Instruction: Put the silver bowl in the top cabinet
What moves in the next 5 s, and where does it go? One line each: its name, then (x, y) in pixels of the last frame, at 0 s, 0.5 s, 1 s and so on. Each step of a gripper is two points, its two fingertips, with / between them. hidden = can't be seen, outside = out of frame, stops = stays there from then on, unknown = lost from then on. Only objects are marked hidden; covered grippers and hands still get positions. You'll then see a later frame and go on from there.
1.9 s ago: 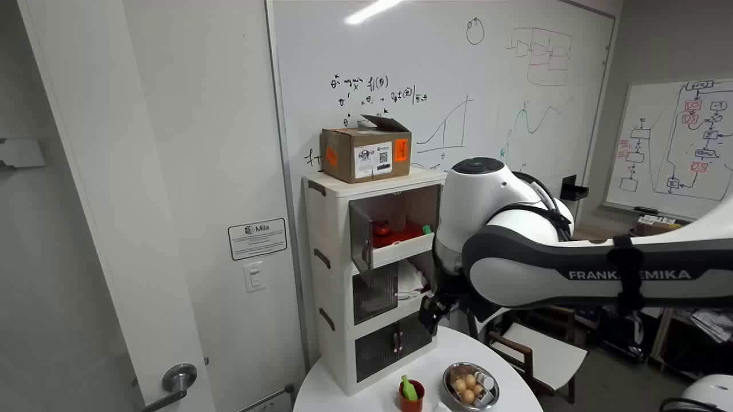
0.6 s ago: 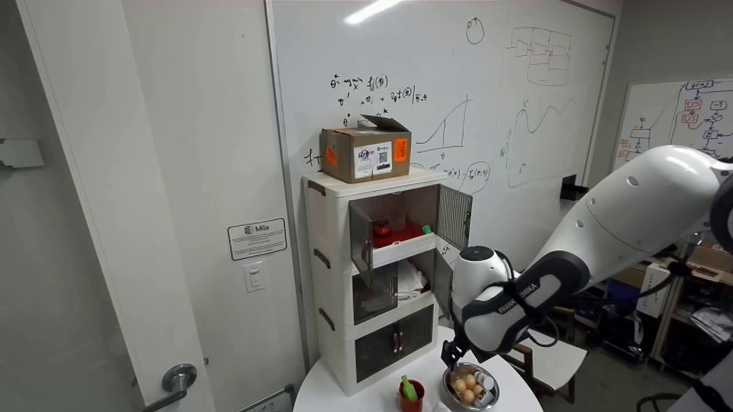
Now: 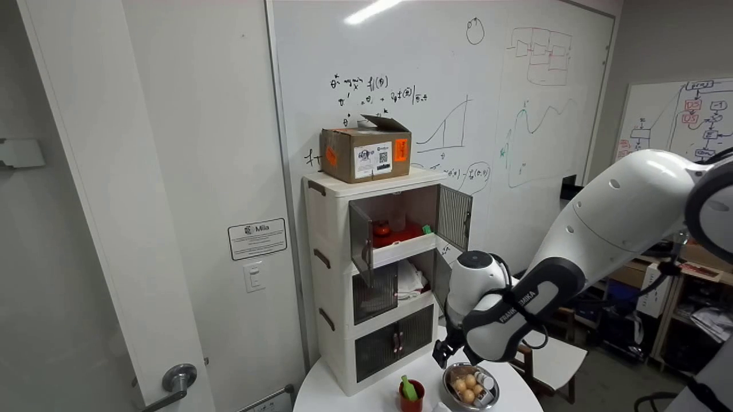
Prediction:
silver bowl: (471, 387) (471, 387) (471, 387) (471, 387) (471, 387) (471, 387) (471, 387) (471, 387) (462, 377) (454, 352) (442, 325)
gripper: (467, 351)/(442, 365) (460, 362)/(440, 380) (474, 385)/(455, 401) (475, 406)/outside (467, 398)/outside (471, 399)/outside (473, 407)/outside (465, 410)/outside (448, 401)/(447, 403) (440, 369)/(439, 370) (434, 345)/(433, 347)

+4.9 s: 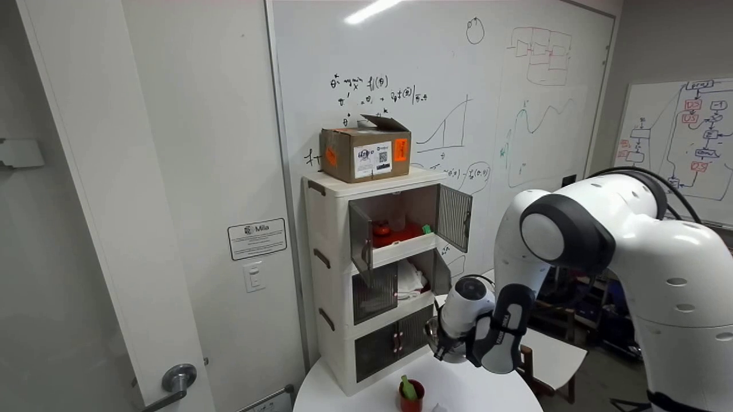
silver bowl: (449, 334) (426, 299) (420, 275) (416, 241) (399, 235) (387, 232) hidden hidden hidden (375, 231) (372, 230)
gripper: (439, 354)/(438, 355) (417, 321)/(417, 322) (414, 292)/(413, 294) (411, 257)/(411, 258) (386, 246)/(385, 247) (370, 238)/(369, 240) (360, 239)/(360, 240) (359, 244)/(358, 245) (359, 241)/(358, 243) (358, 231)/(357, 236) (360, 224)/(355, 236)

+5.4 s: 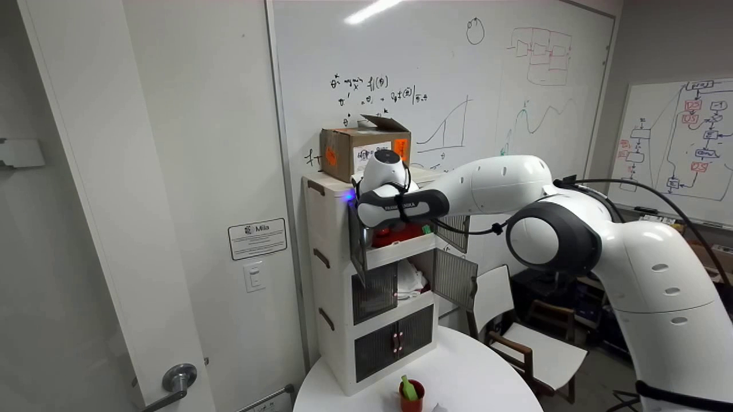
gripper: (358, 228)/(356, 233) (359, 229)/(358, 231) (362, 227)/(361, 229) (363, 227)/(363, 229) (368, 225)/(366, 232) (373, 222)/(366, 239) (383, 231)/(369, 246) (422, 234)/(402, 243) (449, 248)/(426, 252) (463, 275)/(440, 280) (484, 296)/(462, 305)

